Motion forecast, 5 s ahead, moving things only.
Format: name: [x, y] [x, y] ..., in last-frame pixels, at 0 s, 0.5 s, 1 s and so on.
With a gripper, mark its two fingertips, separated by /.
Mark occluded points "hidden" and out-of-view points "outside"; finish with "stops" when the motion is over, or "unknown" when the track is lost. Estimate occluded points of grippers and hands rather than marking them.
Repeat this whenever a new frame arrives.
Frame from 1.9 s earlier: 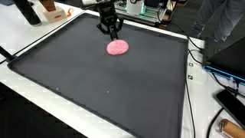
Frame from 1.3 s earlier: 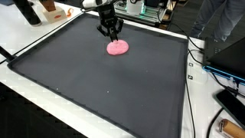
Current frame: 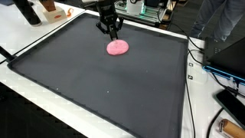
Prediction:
thin wooden stick: [115, 41] [116, 34] [119, 27] [122, 22] [125, 18] [126, 17] [126, 17] [121, 18] [113, 20] [110, 22] [109, 25]
gripper: [112, 40]/[117, 39] [112, 33]/[117, 32] [115, 24]/[120, 23] [118, 19]/[123, 18] [122, 16]/[127, 15] [123, 15]/[128, 14] [123, 15]/[128, 14] [116, 15]/[121, 14] [105, 17]/[109, 15] [103, 21]/[106, 18] [103, 25]/[105, 22]

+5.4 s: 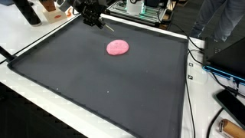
thin wooden stick: [109, 28] [109, 29] [108, 31] [107, 32] [107, 32] [112, 29] [116, 28] [121, 27] [121, 27] stops
gripper: [103, 28]/[105, 26] [103, 31]/[104, 29] [102, 32]/[104, 30] [100, 33]/[103, 30] [100, 32]/[103, 30] [105, 28]/[109, 27] [111, 26]/[115, 25] [117, 25]/[122, 24] [118, 25]/[123, 24] [118, 25]/[123, 24] [124, 24]/[128, 24]

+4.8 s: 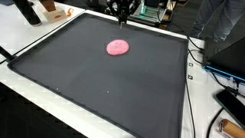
thin wooden stick: [121, 25] [125, 30] [128, 35] [131, 40] [131, 42] [130, 42] [127, 42] [123, 41] [122, 37] [122, 32] [122, 29]
gripper: [119, 24]/[124, 23] [130, 27]/[134, 27] [132, 38]/[135, 37] [133, 43]/[136, 43] [133, 46]/[136, 46] [132, 46]/[135, 46] [127, 44]/[131, 45] [123, 41]/[127, 42] [121, 37]/[126, 38] [120, 31]/[125, 32] [120, 27]/[125, 27]

